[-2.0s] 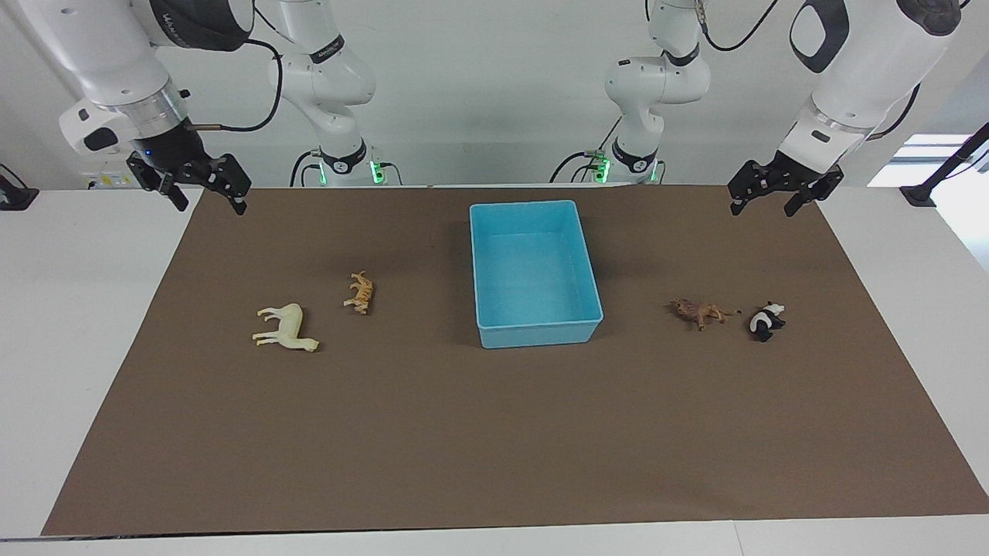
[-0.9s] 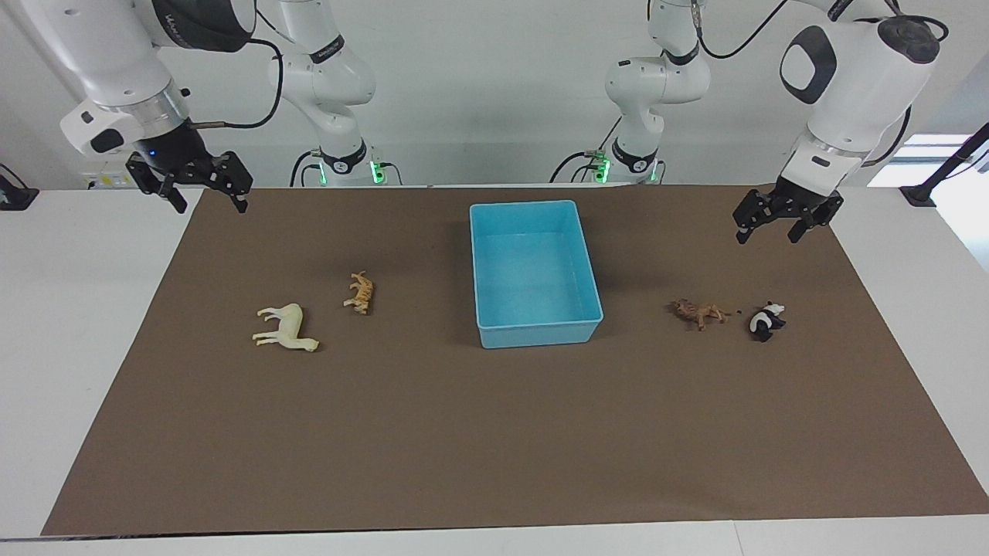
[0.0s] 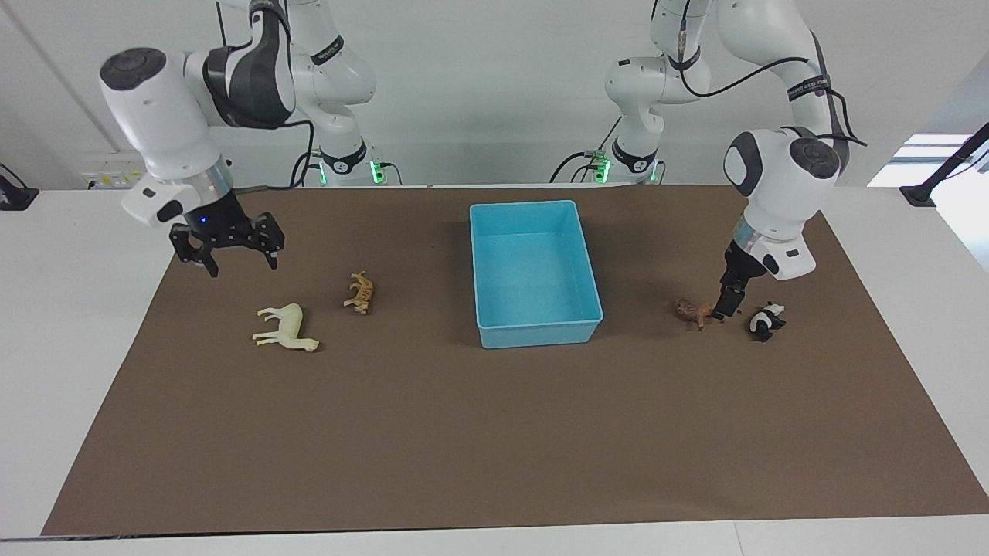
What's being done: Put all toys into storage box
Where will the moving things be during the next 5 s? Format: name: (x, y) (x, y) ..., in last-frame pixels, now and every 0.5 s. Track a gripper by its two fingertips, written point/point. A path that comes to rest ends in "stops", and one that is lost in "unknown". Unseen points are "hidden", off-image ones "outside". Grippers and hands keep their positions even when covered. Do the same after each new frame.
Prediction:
cream toy horse: (287, 327) (287, 327) (287, 327) (287, 329) (299, 332) (330, 338) (390, 334) (472, 314) (534, 287) (558, 276) (558, 276)
brown toy lion: (699, 314) (699, 314) (699, 314) (699, 314) (700, 314) (703, 314) (709, 313) (710, 311) (698, 307) (621, 289) (544, 269)
robot's left gripper: (717, 322)/(719, 289) (697, 320)/(702, 290) (686, 318)/(694, 290) (688, 320)/(694, 294) (685, 326)/(690, 299) (681, 322)/(683, 310) (689, 323)/(691, 311) (680, 314)/(684, 301) (678, 314)/(683, 301) (602, 300)/(610, 289) (509, 263)/(521, 254)
robot's right gripper: (224, 296)/(277, 289) (254, 333)/(301, 325) (265, 327)/(309, 321) (270, 326)/(311, 321) (282, 327)/(301, 326) (280, 334)/(300, 335) (413, 324)/(433, 328) (535, 278)/(553, 283) (512, 260)/(552, 272) (358, 294)/(407, 303) (322, 312)/(368, 315)

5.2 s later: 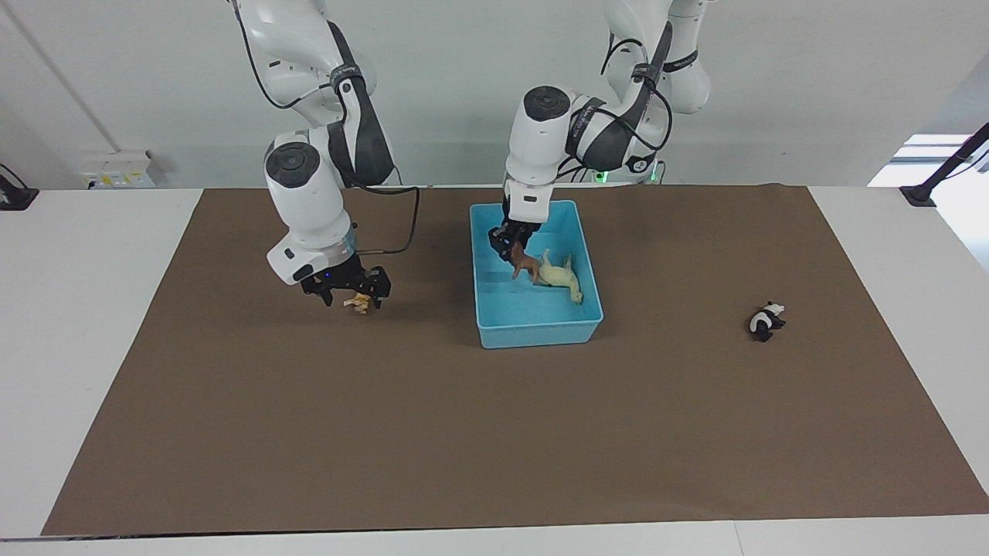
brown toy lion: (527, 263) (499, 281) stops
black and white toy panda: (766, 321) (766, 321) (766, 321) (766, 321) (766, 321) (766, 322) (765, 324) (764, 325) (675, 295) (572, 266) (529, 266)
robot's left gripper: (504, 260)/(519, 249) (563, 270)/(596, 251) (726, 294)/(767, 285) (760, 309)/(808, 312) (758, 313)/(802, 319) (752, 311)/(795, 317) (753, 312)/(784, 316) (756, 316)/(771, 317) (670, 290)/(685, 287) (526, 252)/(539, 249) (532, 250)/(568, 239)
robot's right gripper: (330, 304)/(375, 306) (331, 294)/(372, 303) (333, 294)/(370, 305) (336, 294)/(372, 305) (346, 298)/(368, 305) (345, 303)/(354, 305) (345, 300)/(354, 302) (332, 294)/(369, 302) (341, 298)/(369, 304) (349, 302)/(362, 305) (365, 287)/(379, 289)

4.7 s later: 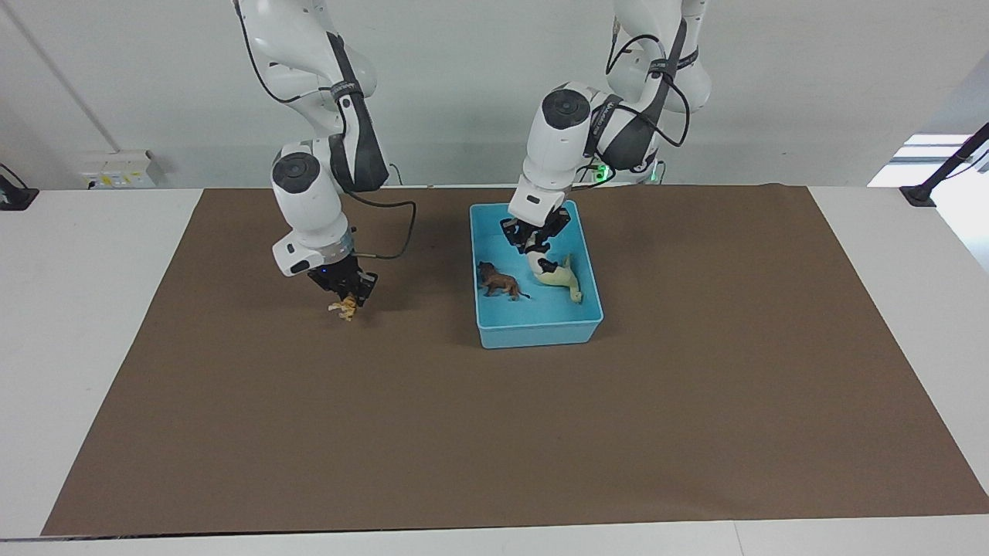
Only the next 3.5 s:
orange toy tiger: (346, 304) (357, 292) (423, 286) (488, 280) (513, 278) stops
black and white toy panda: (541, 258) (524, 269) stops
robot's left gripper: (519, 253)/(536, 249) (570, 251)/(608, 238) (711, 211)/(755, 205) (725, 202)/(773, 196) (747, 207)/(796, 202) (748, 210)/(797, 204) stops
robot's right gripper: (344, 300)/(358, 303) (401, 275)/(415, 278) (508, 229)/(524, 232) (458, 227)/(499, 238) (266, 216)/(317, 219) (216, 195)/(270, 195) (227, 190)/(280, 191) (220, 195)/(274, 196)

